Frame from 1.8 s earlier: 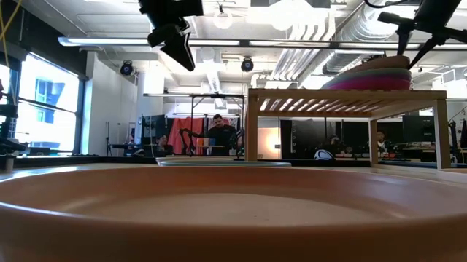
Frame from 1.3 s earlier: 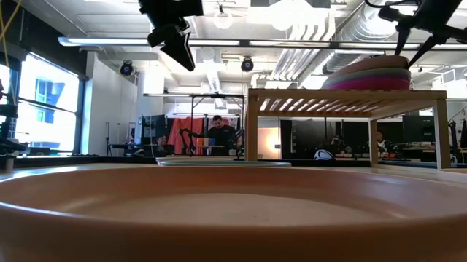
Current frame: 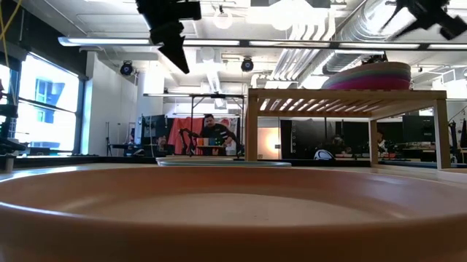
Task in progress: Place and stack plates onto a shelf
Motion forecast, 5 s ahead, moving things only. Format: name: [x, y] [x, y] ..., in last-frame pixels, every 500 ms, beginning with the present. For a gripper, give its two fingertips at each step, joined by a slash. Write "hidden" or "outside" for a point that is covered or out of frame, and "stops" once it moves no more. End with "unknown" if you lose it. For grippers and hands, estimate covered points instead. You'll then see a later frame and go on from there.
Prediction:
beige plate: [195, 162] [195, 162] [195, 162] [195, 162] [195, 162] [193, 161] [184, 149] [183, 102] [187, 66] [208, 66] [229, 67]
robot's left gripper: [188, 71]/[189, 72] [179, 88]/[181, 86] [172, 126]/[173, 126] [178, 142]/[176, 143] [175, 161]/[172, 162] [176, 166]/[174, 166] [168, 156]/[168, 156] [159, 109]/[159, 109] [174, 63]/[174, 63] [195, 50]/[195, 50] [212, 69]/[211, 70]
robot's right gripper: [377, 35]/[384, 43] outside outside outside outside outside outside outside outside/[336, 0] outside/[316, 6] outside

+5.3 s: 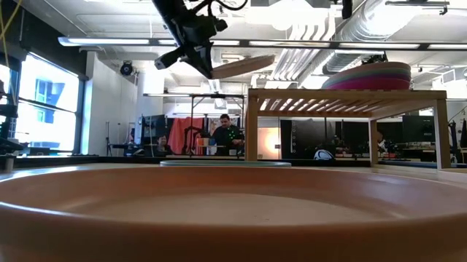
beige plate: [242, 67] [238, 71] [234, 74] [238, 69] [242, 63] [244, 64] [243, 63] [254, 68] [266, 72] [276, 78] [281, 87]
robot's left gripper: [212, 76]/[212, 77] [203, 82]/[203, 82] [203, 82]/[203, 82] [205, 81]/[204, 81] [213, 74]/[213, 74] [214, 74]/[213, 74] [216, 73]/[214, 75] [210, 76]/[207, 79] [207, 77]/[204, 80] stops
robot's right gripper: outside [289, 3]/[293, 9] [275, 32]/[281, 36] [267, 52]/[274, 56] [267, 55]/[273, 59] [270, 57]/[271, 57] [271, 57]/[271, 57] [283, 63]/[283, 63] [295, 68]/[295, 68] [293, 78]/[293, 78] [296, 87]/[296, 87]

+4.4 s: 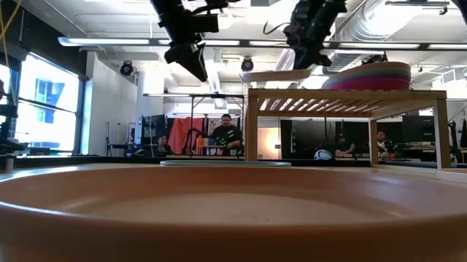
beige plate: [275, 76] [281, 87] stops
robot's left gripper: [206, 78]/[205, 80] [206, 77]/[206, 80] [207, 77]/[207, 79] [207, 77]/[207, 79] [203, 80]/[203, 82] [185, 90]/[189, 87] [179, 133]/[184, 132] [182, 148]/[187, 148] [183, 158]/[187, 157] [180, 165]/[185, 165] [183, 173]/[184, 173]
robot's right gripper: [294, 75]/[294, 75] [295, 85]/[295, 85] [295, 89]/[295, 89] [296, 92]/[297, 92] [291, 81]/[294, 83] [289, 43]/[292, 47] [285, 31]/[288, 36] stops

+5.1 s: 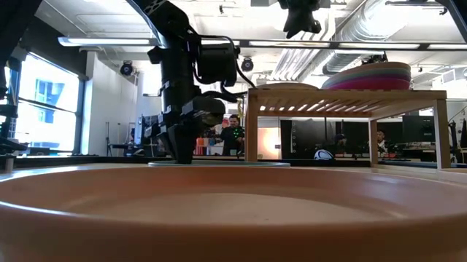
pale green plate: [219, 167] [185, 151] [175, 115] [199, 70] [225, 52] [236, 46] [240, 47] [246, 49] [256, 52] [265, 54] [269, 59]
robot's left gripper: [182, 173]/[183, 173] [165, 143]/[165, 143] [147, 108]/[147, 108] [173, 67]/[173, 67] [195, 54]/[195, 54] [204, 50]/[205, 50] [206, 49]/[207, 49] [208, 49]/[211, 47] [205, 43]/[210, 39] stops
robot's right gripper: [286, 31]/[288, 36] [285, 31]/[287, 36] [275, 30]/[277, 34] [264, 20]/[266, 24] [261, 17]/[263, 20] [260, 31]/[262, 33] [264, 37]/[264, 38] [264, 37]/[264, 37] [270, 41]/[270, 41] [281, 49]/[281, 49] [292, 61]/[292, 61]

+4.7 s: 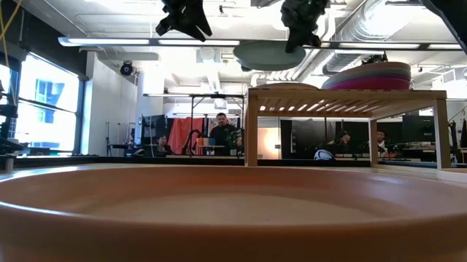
pale green plate: [269, 55] [270, 62] [270, 69] [277, 72] [285, 74] [283, 80] [283, 81] [283, 84] stops
robot's left gripper: [205, 41]/[210, 36] [205, 41]/[211, 36] [205, 41]/[211, 36] [205, 42]/[210, 38] [205, 42]/[210, 37] [205, 42]/[210, 37] [205, 42]/[210, 37] [205, 42]/[210, 38] [199, 47]/[203, 42] [201, 64]/[206, 58] [200, 81]/[205, 75]
robot's right gripper: [287, 53]/[287, 53] [288, 67]/[288, 67] [288, 74]/[288, 74] [293, 68]/[293, 68] [301, 75]/[301, 75] [302, 79]/[302, 79] [302, 79]/[303, 80] [301, 79]/[305, 83] [295, 63]/[298, 69] [299, 15]/[300, 23] outside

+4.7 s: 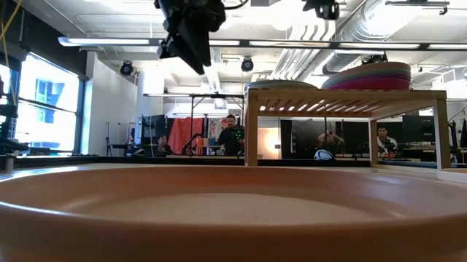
robot's left gripper: [203, 73]/[208, 68] [197, 80]/[202, 75] [197, 80]/[202, 74] [197, 80]/[202, 74] [199, 79]/[204, 73] [199, 79]/[204, 73] [200, 79]/[205, 73] [200, 79]/[205, 73] [203, 78]/[208, 72] stops
robot's right gripper: [303, 1]/[304, 10] outside outside outside outside outside outside outside outside outside outside

